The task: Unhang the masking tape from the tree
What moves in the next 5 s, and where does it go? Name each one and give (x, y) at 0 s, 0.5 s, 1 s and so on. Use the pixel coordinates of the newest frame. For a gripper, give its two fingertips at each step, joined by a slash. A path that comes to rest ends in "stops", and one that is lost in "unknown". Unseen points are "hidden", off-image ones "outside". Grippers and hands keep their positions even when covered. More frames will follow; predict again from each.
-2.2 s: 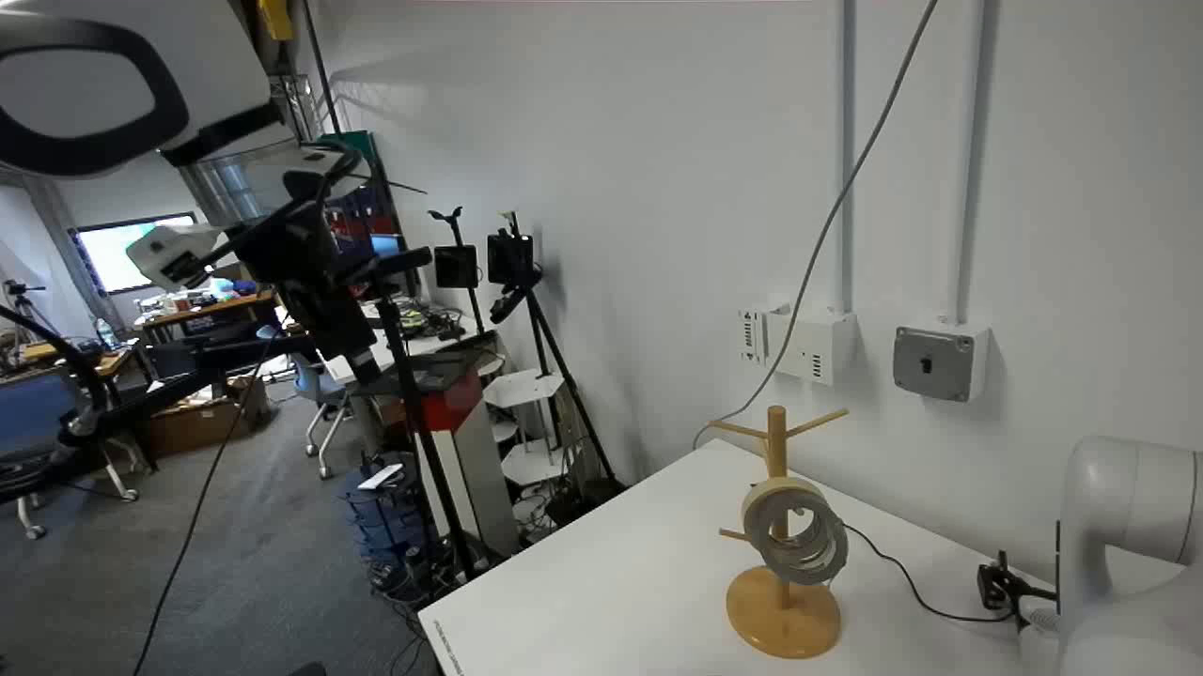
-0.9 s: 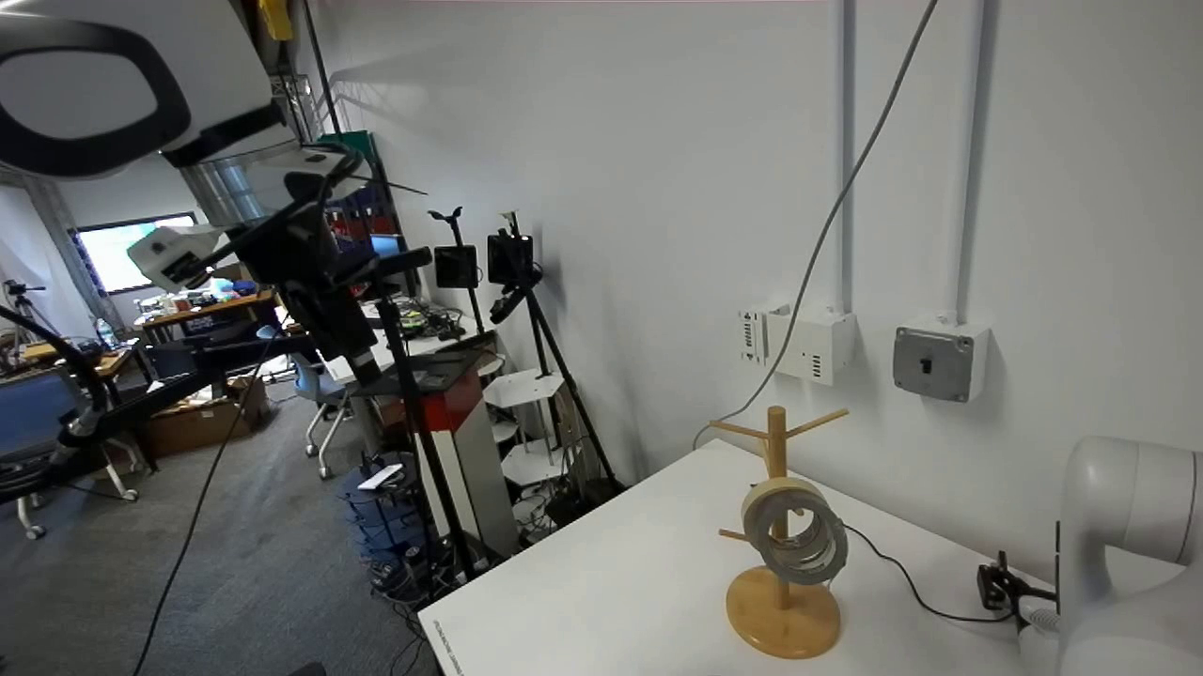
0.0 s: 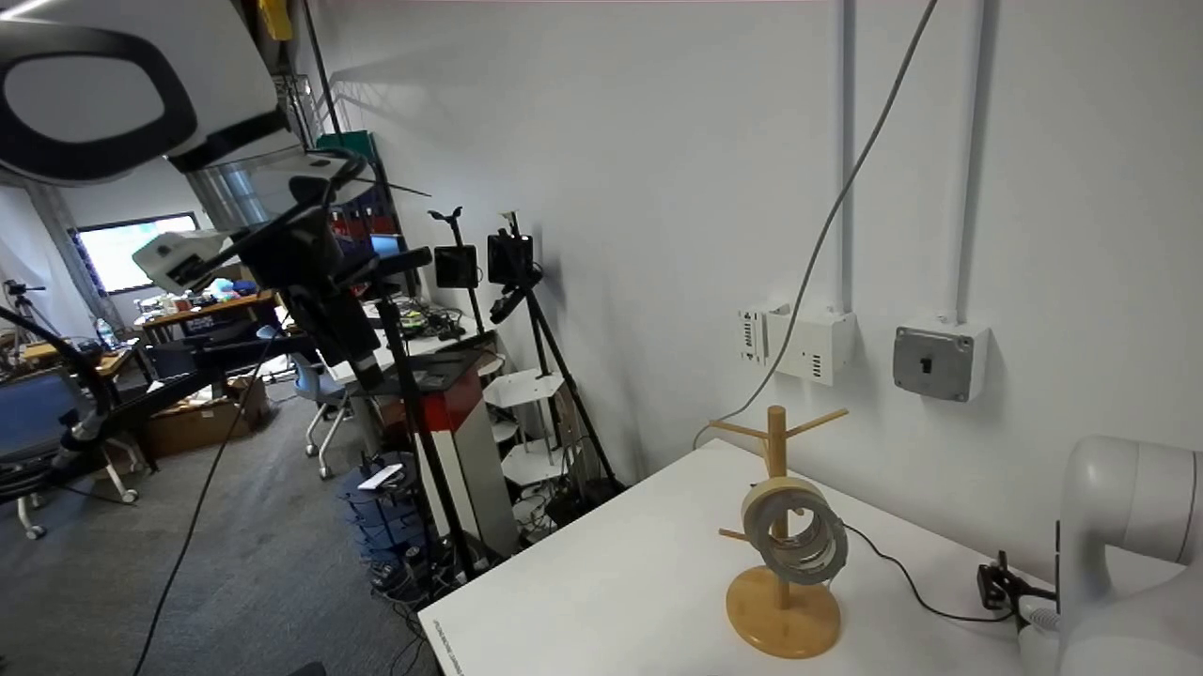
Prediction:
gripper: (376, 384)/(343, 363) (402, 429)/(373, 412) (437, 482)/(413, 462) (441, 485)/(417, 464) (447, 516)/(422, 490) (542, 553)/(491, 517) (613, 561)/(545, 522) (620, 555)/(552, 517) (597, 575)/(532, 536) (580, 580)/(515, 544) (607, 561)/(542, 533)

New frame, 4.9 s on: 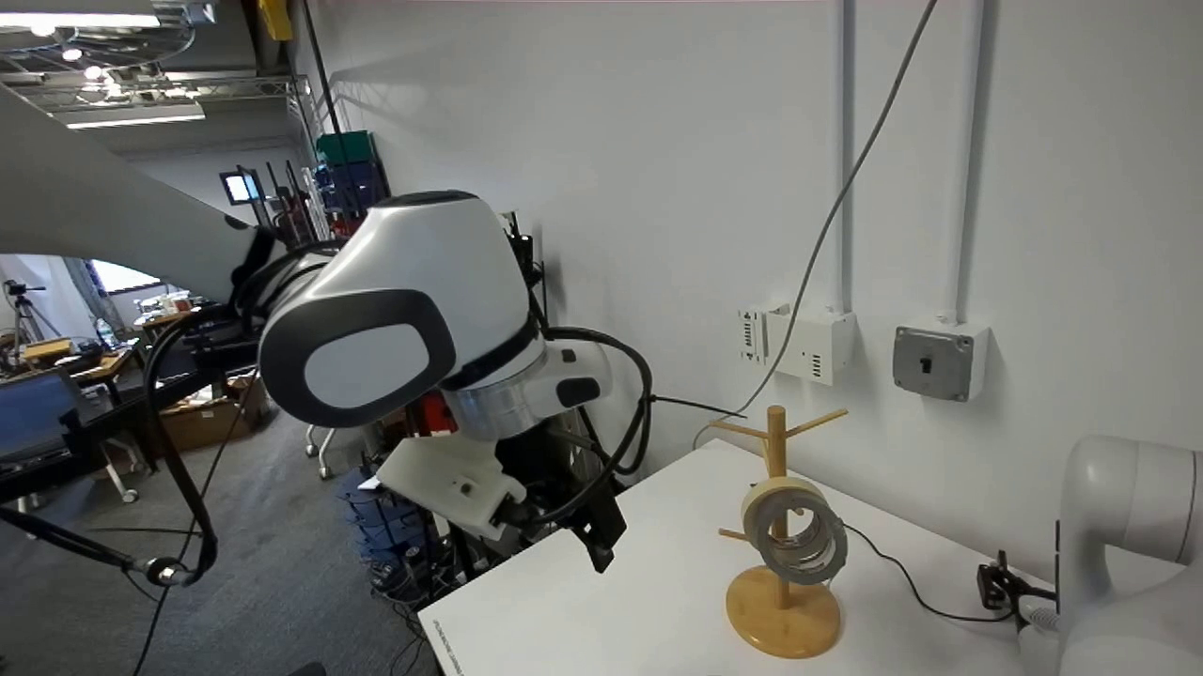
gripper: (604, 563)/(539, 534) (611, 560)/(546, 534) (610, 561)/(546, 535) (611, 563)/(547, 537) (610, 568)/(546, 541) (610, 569)/(546, 543) (660, 548)/(597, 524) (713, 554)/(651, 529) (733, 576)/(670, 546) (737, 562)/(675, 534) (737, 562)/(675, 534)

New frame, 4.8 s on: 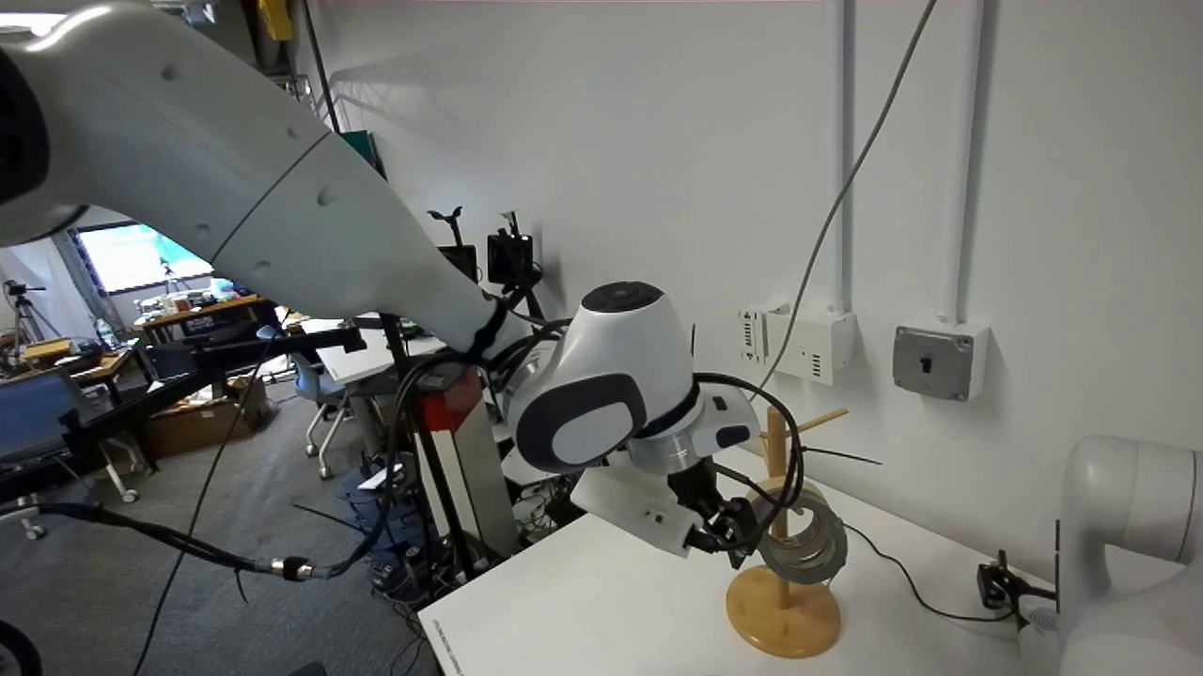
grey tape roll: (801, 537) (801, 537) (801, 537) (801, 537) (801, 537) (801, 537) (801, 537) (780, 530) stops
gripper: (737, 562)/(675, 533) (741, 562)/(679, 534) (768, 558)/(703, 531) (804, 566)/(735, 538) (816, 566)/(748, 538) (819, 567)/(751, 539) (817, 568)/(749, 540) (770, 514)/(708, 495) (761, 517)/(709, 501) (754, 527)/(702, 509) (746, 522)/(694, 503)

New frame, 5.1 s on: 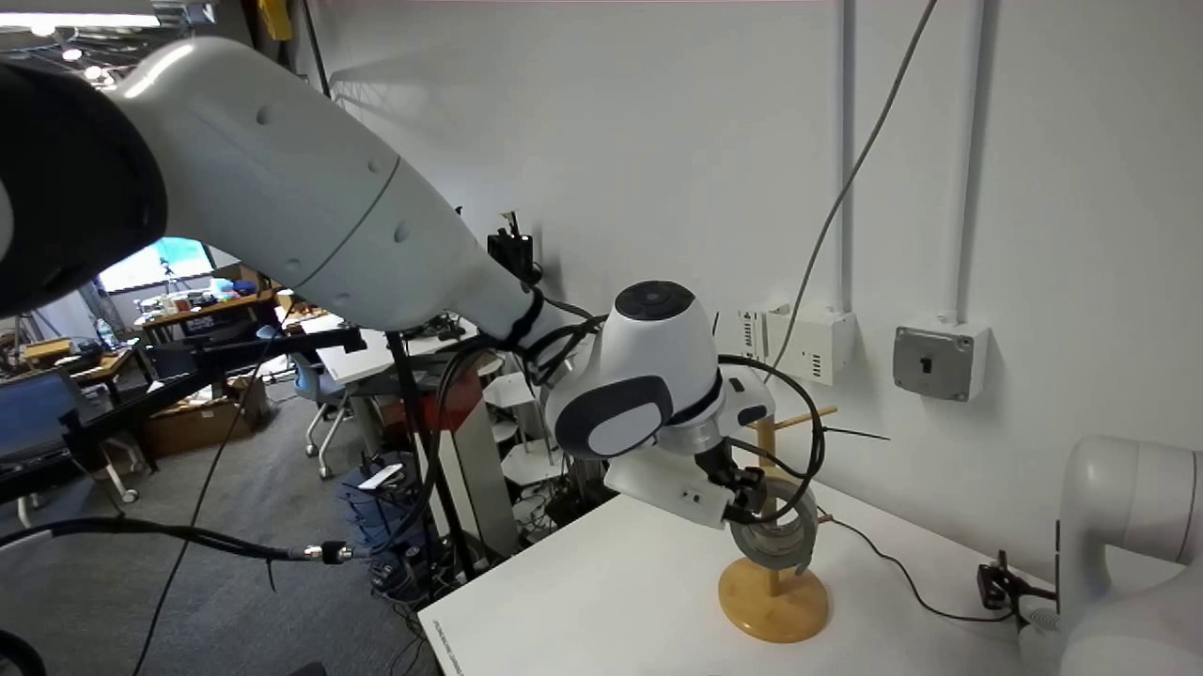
grey tape roll: (773, 528) (769, 526) (759, 519) (754, 515) (737, 512) (705, 503) (679, 504) (673, 539) (706, 581) (769, 618) (809, 652)
gripper: (743, 517)/(692, 499) (739, 518)/(692, 502) (725, 511)/(705, 504) (721, 510)/(710, 506) (715, 513)/(704, 509) (682, 503)/(671, 499) (646, 494)/(636, 491) (631, 510)/(622, 506) (675, 600)/(666, 594) (750, 615)/(740, 610) (776, 641)/(765, 635)

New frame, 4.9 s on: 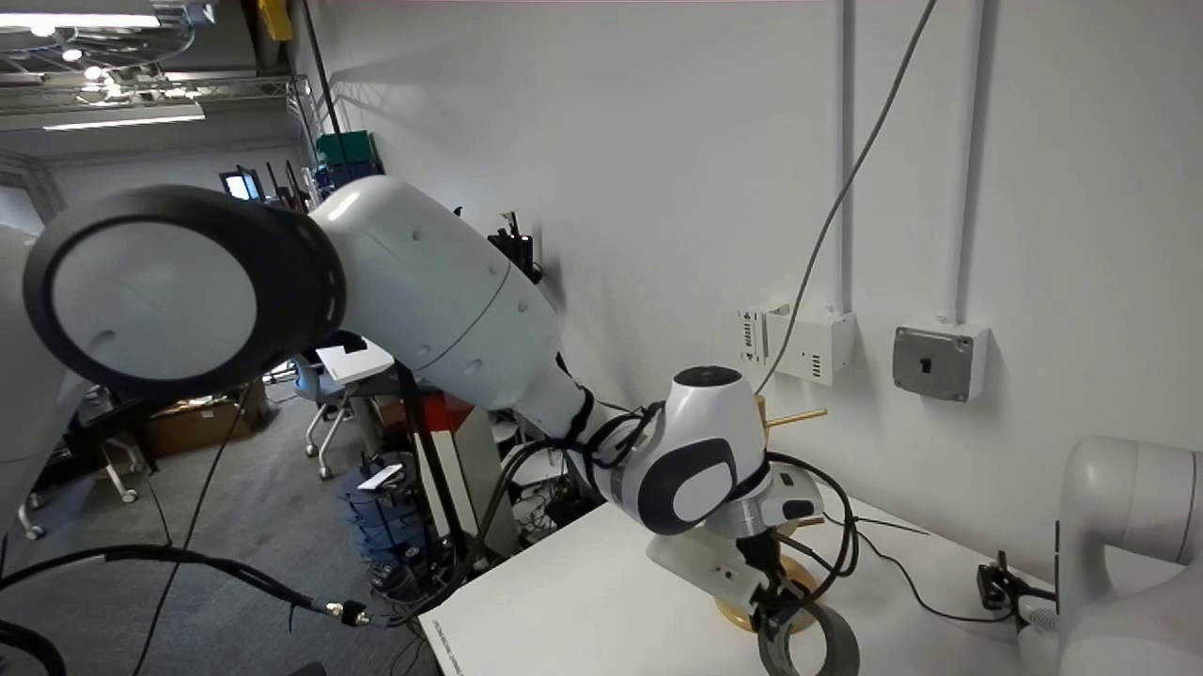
grey tape roll: (808, 646) (811, 667) (791, 672) (776, 672) stops
gripper: (773, 634)/(762, 628) (776, 659)/(765, 652) outside/(751, 671) outside/(735, 674) outside/(716, 651) (770, 657)/(710, 621) (755, 618)/(695, 587) (735, 580)/(676, 553) (718, 561)/(665, 536) (686, 569)/(640, 539) (673, 574)/(630, 541)

